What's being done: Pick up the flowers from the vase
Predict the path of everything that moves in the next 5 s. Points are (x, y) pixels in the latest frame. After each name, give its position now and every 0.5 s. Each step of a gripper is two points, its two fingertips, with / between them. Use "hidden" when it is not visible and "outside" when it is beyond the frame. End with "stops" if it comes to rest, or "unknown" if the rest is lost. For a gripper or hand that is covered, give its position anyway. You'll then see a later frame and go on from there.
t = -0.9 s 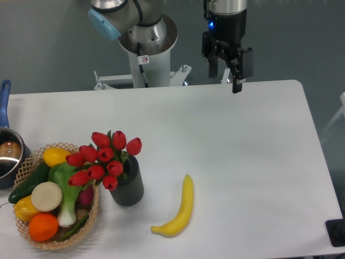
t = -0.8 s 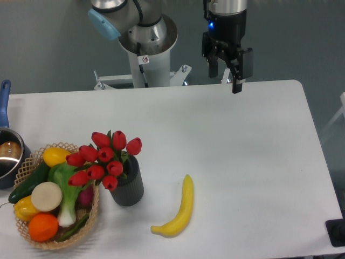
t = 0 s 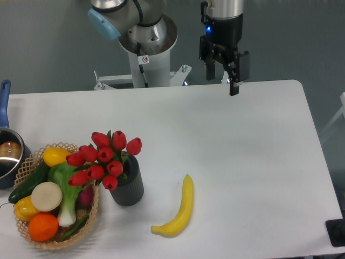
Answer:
red tulip bouquet: (106, 161) (106, 161) (106, 161) (106, 161) (106, 161) (106, 161) (106, 161) (104, 161) (100, 161) (95, 160) (93, 159)
dark ribbed vase: (125, 181) (125, 181) (125, 181) (125, 181) (125, 181) (125, 181) (125, 181) (125, 181) (123, 183) (120, 186) (118, 185)
gripper: (232, 93)/(210, 79) (214, 103)/(191, 90) (184, 118)/(155, 103) (163, 135)/(135, 117) (153, 152)/(127, 132) (146, 167)/(121, 145) (132, 169)/(110, 145) (122, 172)/(101, 147) (118, 173)/(98, 148) (111, 172)/(100, 159) (109, 171)/(102, 162)

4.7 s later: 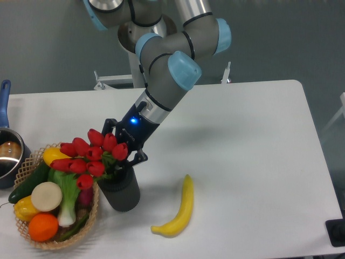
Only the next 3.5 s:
red tulip bouquet: (93, 159) (93, 159) (93, 160) (109, 146) (111, 131) (105, 115) (127, 109) (151, 110)
gripper: (110, 171)/(101, 160) (108, 171)/(102, 163) (106, 169)/(100, 161) (122, 162)/(113, 153) (126, 148)/(116, 138) (113, 136)/(102, 125) (126, 128)/(114, 117) (170, 144)/(157, 135)

